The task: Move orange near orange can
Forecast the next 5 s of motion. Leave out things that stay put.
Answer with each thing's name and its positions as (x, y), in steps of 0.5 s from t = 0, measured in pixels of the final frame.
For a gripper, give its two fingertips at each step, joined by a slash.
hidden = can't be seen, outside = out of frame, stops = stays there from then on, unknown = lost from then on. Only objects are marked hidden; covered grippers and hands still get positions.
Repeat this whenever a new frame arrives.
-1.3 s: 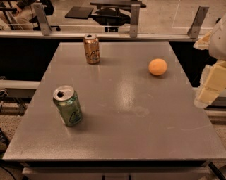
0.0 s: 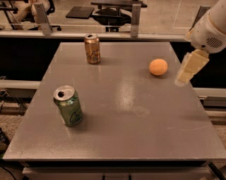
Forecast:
orange fruit: (158, 67) (158, 67) (158, 67) (158, 67) (157, 67) (154, 64) (143, 59) (130, 57) (117, 56) (111, 56) (108, 58)
robot gripper: (179, 83)/(185, 38) (169, 79)/(177, 41) (161, 78)/(171, 46) (158, 76)/(165, 53) (155, 75)/(159, 60) (152, 72)/(155, 59) (142, 66)/(144, 54) (129, 65)/(131, 53) (116, 64)/(118, 52) (110, 64)/(112, 52) (108, 65)/(109, 54)

